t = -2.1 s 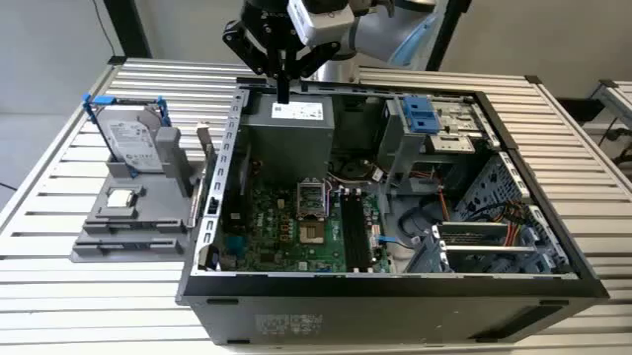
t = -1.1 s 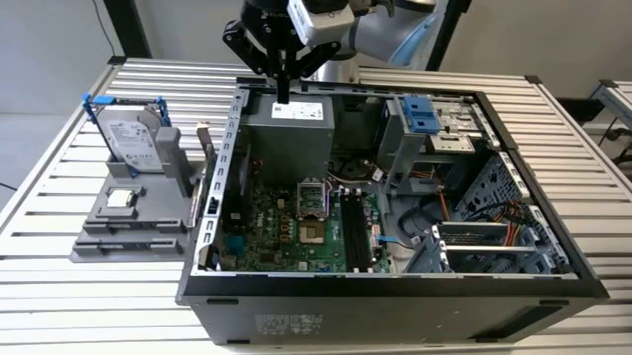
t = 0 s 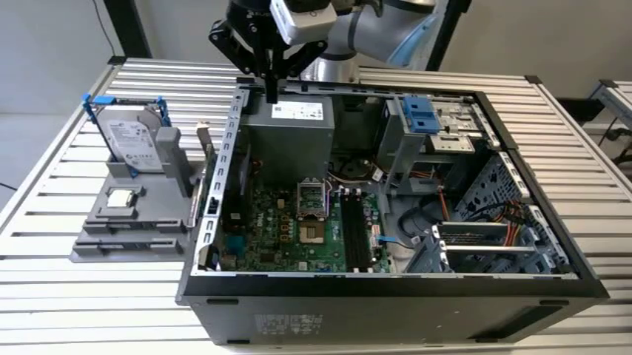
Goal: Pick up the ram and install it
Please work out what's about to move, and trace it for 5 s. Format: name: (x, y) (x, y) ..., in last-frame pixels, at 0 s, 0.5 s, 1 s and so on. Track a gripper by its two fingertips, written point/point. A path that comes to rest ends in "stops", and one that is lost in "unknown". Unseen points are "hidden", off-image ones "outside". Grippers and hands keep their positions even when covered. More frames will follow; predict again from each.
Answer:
gripper: (272, 99)/(272, 99) (262, 98)/(262, 98) (253, 98)/(253, 98) (243, 98)/(243, 98) (229, 97)/(229, 97) (219, 97)/(219, 97) (209, 96)/(209, 96) (197, 96)/(197, 96) (185, 96)/(185, 96) (172, 95)/(172, 95) (160, 95)/(160, 95)

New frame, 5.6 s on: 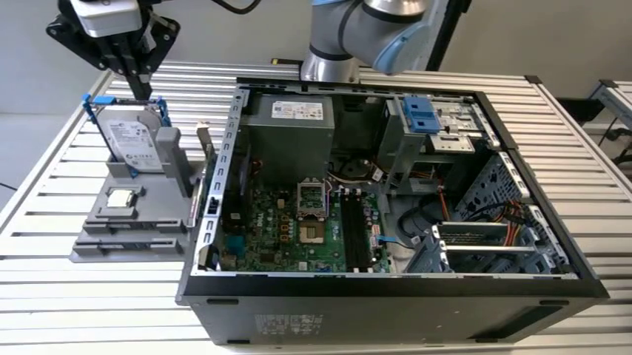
gripper: (142, 94)/(142, 94) (129, 94)/(129, 94) (115, 93)/(115, 93) (102, 92)/(102, 92) (100, 92)/(100, 92) (96, 99)/(96, 99) (89, 111)/(89, 111) (81, 123)/(81, 123) (75, 132)/(75, 132) stops

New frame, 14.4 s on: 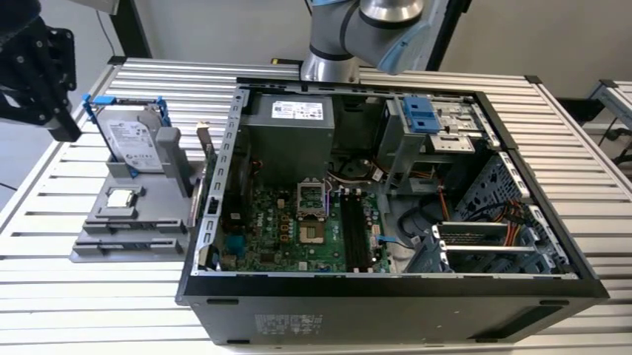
gripper: (69, 135)/(69, 135) (70, 135)/(70, 135) (70, 134)/(70, 134) (69, 135)/(69, 135) (67, 136)/(67, 136) (67, 136)/(67, 136) (72, 101)/(48, 156) (72, 101)/(49, 156) (77, 104)/(46, 159) (81, 107)/(48, 162) (83, 104)/(52, 161)

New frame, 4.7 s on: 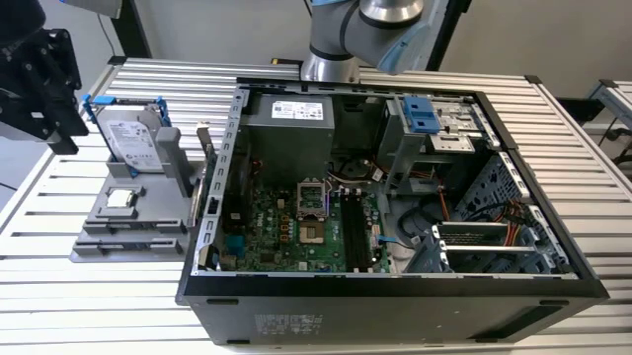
gripper: (82, 105)/(50, 161) (83, 107)/(51, 163) (85, 112)/(54, 168) (87, 116)/(57, 172) (87, 117)/(58, 173) (89, 121)/(60, 177) (92, 127)/(65, 182) (95, 132)/(68, 187) (98, 137)/(72, 192) (101, 142)/(76, 197) (104, 147)/(80, 202)

